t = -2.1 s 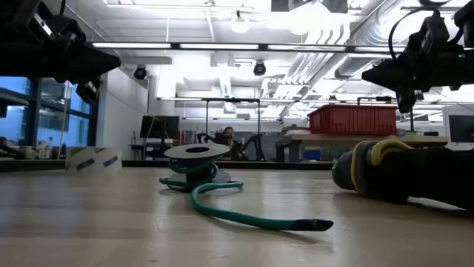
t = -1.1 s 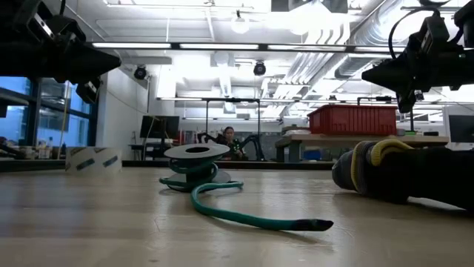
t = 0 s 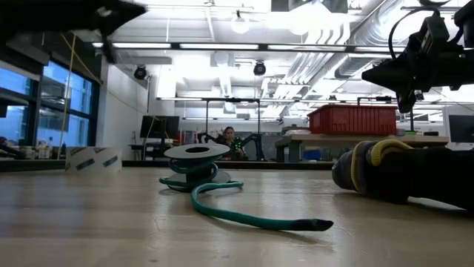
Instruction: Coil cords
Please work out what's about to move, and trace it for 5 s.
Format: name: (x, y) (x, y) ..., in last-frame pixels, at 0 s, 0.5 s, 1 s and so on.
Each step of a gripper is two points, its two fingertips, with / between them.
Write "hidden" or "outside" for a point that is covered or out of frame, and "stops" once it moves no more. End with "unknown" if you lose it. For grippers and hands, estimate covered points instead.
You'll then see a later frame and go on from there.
grey spool: (197, 168) (197, 168) (197, 168) (197, 168) (197, 168) (197, 168) (207, 162) hidden hidden hidden hidden
green cord: (221, 196) (221, 196) (221, 196) (221, 196) (221, 196) (221, 196) (239, 200) (341, 176) (263, 50) (243, 63) (241, 60)
left gripper: (147, 10)/(144, 8) (161, 12)/(158, 9) (176, 14)/(171, 10) (182, 30)/(179, 21) (160, 100)/(173, 74) (167, 153)/(186, 117) (191, 145)/(201, 128) (215, 55)/(221, 52) outside outside outside
right gripper: (361, 77)/(363, 73) (363, 64)/(365, 60) (365, 51)/(367, 47) (359, 43)/(361, 40) (328, 56)/(329, 52) (329, 70)/(328, 62) (329, 69)/(328, 60) (323, 27)/(323, 23) outside (262, 8)/(264, 5) (255, 3)/(257, 1)

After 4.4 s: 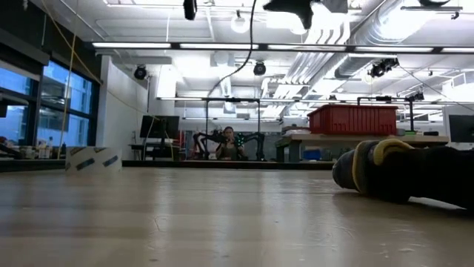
grey spool: hidden hidden hidden hidden hidden hidden hidden hidden hidden (187, 0) (174, 28)
green cord: (243, 64) (241, 61) (237, 55) (231, 43) (219, 33) (204, 34) (231, 24) hidden hidden (305, 26) (256, 130)
right gripper: (263, 9)/(265, 5) (256, 4)/(258, 2) (251, 1)/(253, 0) (250, 2)/(252, 0) outside outside outside outside outside outside outside

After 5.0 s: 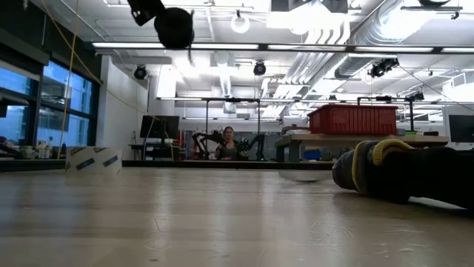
grey spool: (174, 28) (208, 18) (224, 16) (236, 14) (236, 10) (244, 3) hidden hidden hidden hidden hidden
green cord: (256, 130) (228, 119) (237, 119) (244, 118) (244, 117) (248, 113) (236, 105) (231, 102) stops
left gripper: (163, 17)/(167, 13) (196, 7)/(199, 4) (210, 4)/(214, 2) (221, 2)/(225, 0) outside outside outside outside outside outside outside

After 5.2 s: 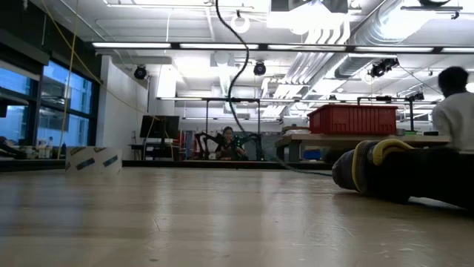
green cord: (233, 98) (236, 93) (160, 90) (228, 86) (232, 88) (210, 92) (239, 93) (217, 93) (229, 93) (218, 95) (215, 94)

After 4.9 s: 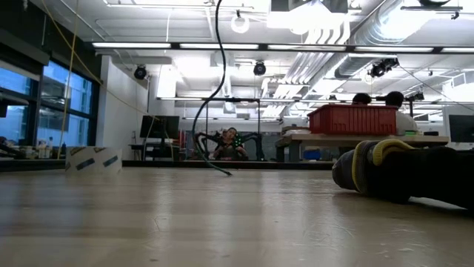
green cord: (212, 95) (226, 89) (164, 61) (181, 65) (189, 70) (190, 68) (199, 66) (195, 62) (205, 55) (238, 51) (233, 46)

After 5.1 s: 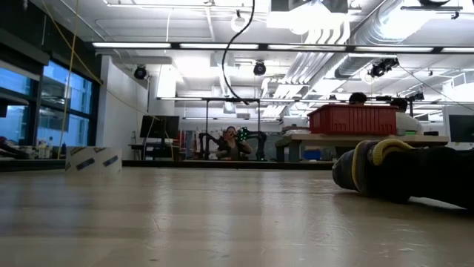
green cord: (229, 45) (250, 56) (236, 59) (212, 59) (270, 50) (205, 49) (245, 51) (247, 49) (241, 46) (232, 44) (191, 26)

